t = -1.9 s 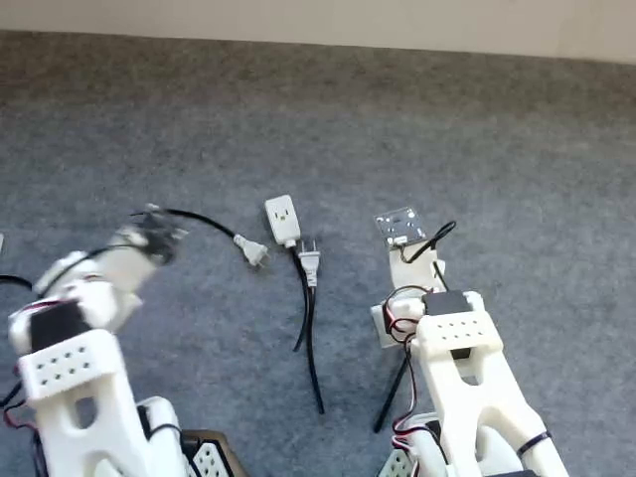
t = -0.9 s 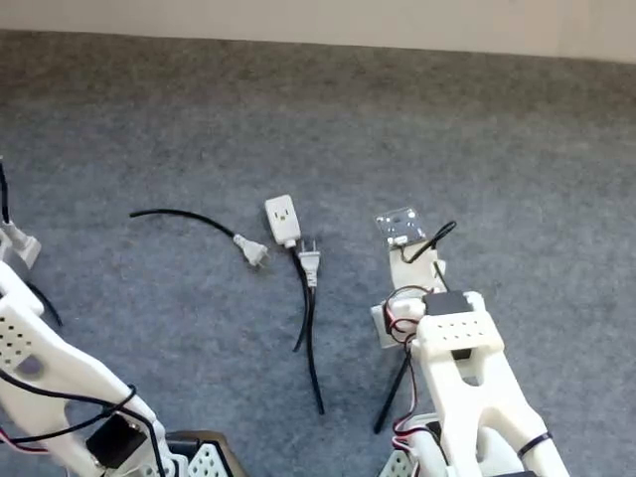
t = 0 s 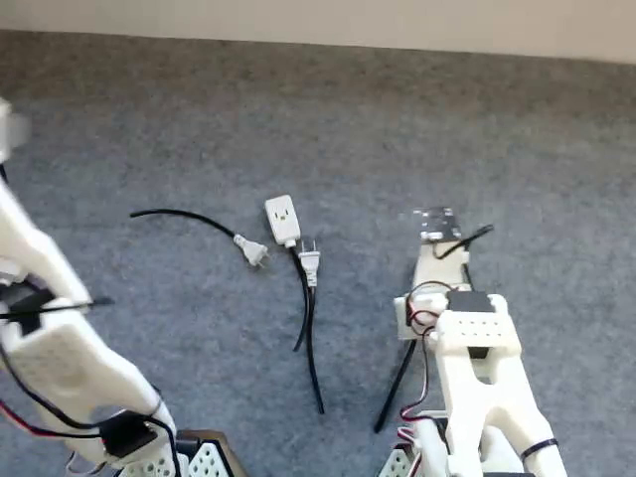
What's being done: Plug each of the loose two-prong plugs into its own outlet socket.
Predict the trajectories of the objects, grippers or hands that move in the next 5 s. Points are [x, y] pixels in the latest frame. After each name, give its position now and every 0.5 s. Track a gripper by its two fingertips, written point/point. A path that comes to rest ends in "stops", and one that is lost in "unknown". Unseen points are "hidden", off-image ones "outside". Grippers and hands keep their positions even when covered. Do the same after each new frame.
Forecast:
white outlet socket with black cord: [283, 221] [283, 221] [283, 221] [264, 213] [245, 205] [238, 193] [215, 157] [193, 172] [226, 345] [230, 356] [233, 366]
white plug with curved black cord: [250, 249] [250, 249] [250, 249] [250, 249] [250, 249] [242, 245] [199, 232] [163, 247] stops
left gripper: outside outside [306, 226]/[265, 219] [286, 225]/[246, 217] [266, 223]/[227, 213] [259, 212]/[221, 200] [225, 179]/[193, 162] [193, 199]/[168, 168] [212, 368]/[206, 332] [218, 369]/[210, 336] [224, 371]/[214, 340]
right gripper: [419, 306]/[441, 303] [441, 302]/[463, 302] [463, 297]/[485, 301] [465, 296]/[487, 301] [462, 295]/[484, 300] [457, 294]/[479, 298] stops

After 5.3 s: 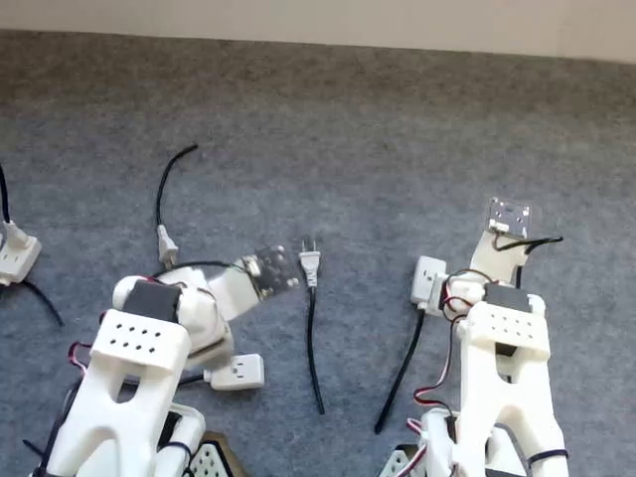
white outlet socket with black cord: [236, 373] [238, 367] [234, 397] [234, 397] [233, 359] [212, 316] [199, 297] [200, 299] [214, 304] [242, 332] [273, 373]
left gripper: [228, 372]/[217, 343] [232, 373]/[221, 346] [213, 348]/[197, 323] [217, 396]/[220, 367] [229, 380]/[220, 344] [211, 335]/[193, 306] [199, 319]/[181, 288] [207, 321]/[191, 285] [218, 328]/[206, 290] [233, 361]/[231, 316] [249, 410]/[259, 355]

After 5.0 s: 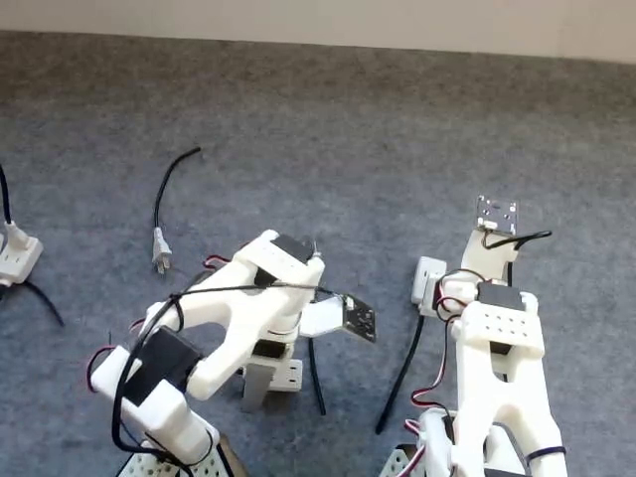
white plug with curved black cord: [161, 248] [161, 248] [161, 248] [161, 248] [161, 248] [161, 248] [161, 248] [161, 248] [158, 250] [177, 228] [262, 284]
white plug with straight black cord: [310, 266] [310, 266] [310, 266] [310, 266] [310, 266] [299, 271] [364, 253] [424, 244] stops
left gripper: [249, 410]/[259, 355] [227, 289]/[211, 264] [171, 268]/[139, 264] [160, 270]/[130, 268] [148, 272]/[121, 272] [146, 272]/[119, 273] [146, 272]/[119, 273] [157, 263]/[125, 264] [164, 243]/[132, 233] [190, 223]/[174, 211] [282, 282]/[275, 269]
right gripper: [447, 293]/[469, 296] [447, 293]/[469, 296] [382, 278]/[409, 270] [342, 282]/[370, 273] [303, 285]/[330, 277] [297, 294]/[312, 290] [358, 275]/[373, 272] [413, 264]/[429, 264] [427, 258]/[453, 258] [431, 282]/[457, 282] [431, 290]/[457, 290]

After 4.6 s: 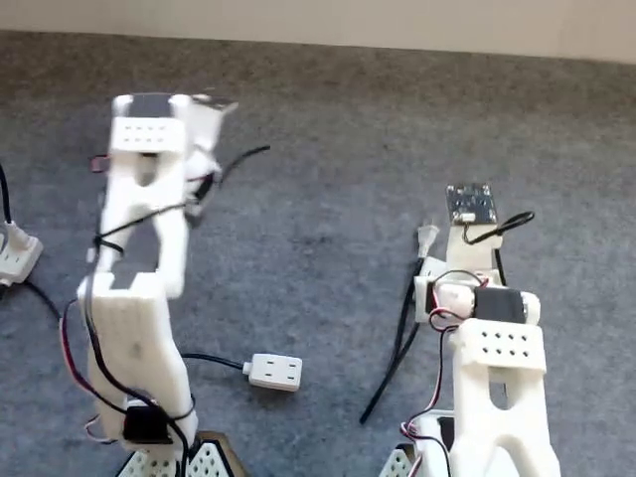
white plug with curved black cord: [182, 223] [282, 299] [270, 336] [266, 338] [266, 338] [266, 338] [266, 338] [269, 332] [272, 324] [276, 315] [278, 310]
left gripper: [197, 219]/[184, 207] [303, 298]/[298, 284] [284, 324]/[269, 296] [228, 313]/[186, 285] [162, 318]/[104, 302] [141, 333]/[86, 316] [120, 349]/[69, 330] [142, 342]/[90, 328] [194, 322]/[137, 316] [246, 301]/[185, 303] [269, 290]/[205, 296]
right gripper: [431, 288]/[457, 288] [431, 290]/[457, 290] [426, 297]/[452, 295] [387, 317]/[408, 303] [332, 332]/[345, 307] [309, 339]/[317, 314] [285, 345]/[288, 321] [277, 344]/[281, 322] [280, 338]/[287, 318] [282, 332]/[294, 314] [284, 326]/[297, 308]

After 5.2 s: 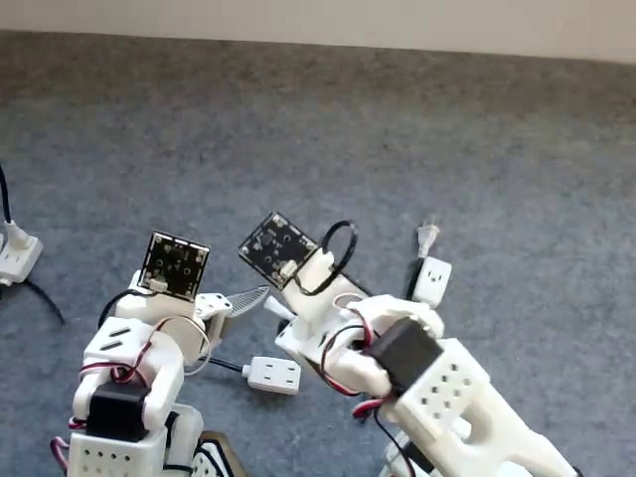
white plug with curved black cord: [279, 309] [286, 296] [308, 322] [292, 346] [288, 358] [292, 362] [290, 367] [282, 371] [288, 367] stops
left gripper: [270, 287]/[206, 294] [277, 300]/[211, 304] [206, 251]/[129, 260] [81, 228]/[37, 234] [44, 224]/[5, 228] [65, 233]/[14, 234] [78, 238]/[20, 238] [75, 238]/[18, 239] [66, 238]/[10, 241] stops
right gripper: [284, 324]/[297, 306] [288, 310]/[301, 292] [298, 324]/[316, 314] [282, 348]/[301, 340] [278, 360]/[298, 353] [282, 364]/[302, 357] [280, 368]/[300, 362] [272, 373]/[292, 366] [278, 368]/[298, 362] stops

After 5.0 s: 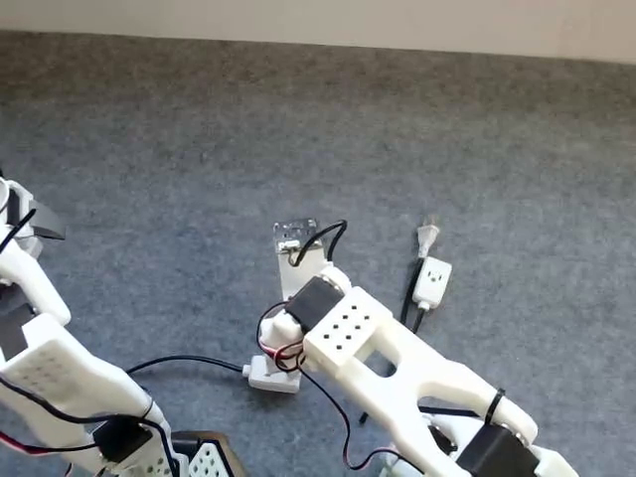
white outlet socket with black cord: [272, 375] [276, 381] [278, 386] [285, 381] [287, 380] [287, 380] [287, 380] [286, 373] [282, 341] [277, 309] [124, 246]
white plug with curved black cord: [291, 367] [293, 372] [296, 375] [306, 373] [308, 373] [308, 373] [308, 373] [307, 366] [301, 332] [295, 298] [133, 229]
left gripper: [66, 238]/[10, 241] [66, 238]/[10, 241] [66, 238]/[10, 241] [70, 238]/[13, 240] [140, 242]/[85, 229] [192, 304]/[157, 276] [237, 365]/[221, 328] [275, 389]/[270, 352] [273, 359]/[266, 324] [270, 330]/[262, 295] [130, 265]/[103, 245]
right gripper: [281, 368]/[301, 362] [279, 375]/[300, 368] [274, 378]/[299, 369] [277, 368]/[308, 357] [383, 281]/[426, 270] [415, 277]/[451, 271] [420, 290]/[449, 289] stops

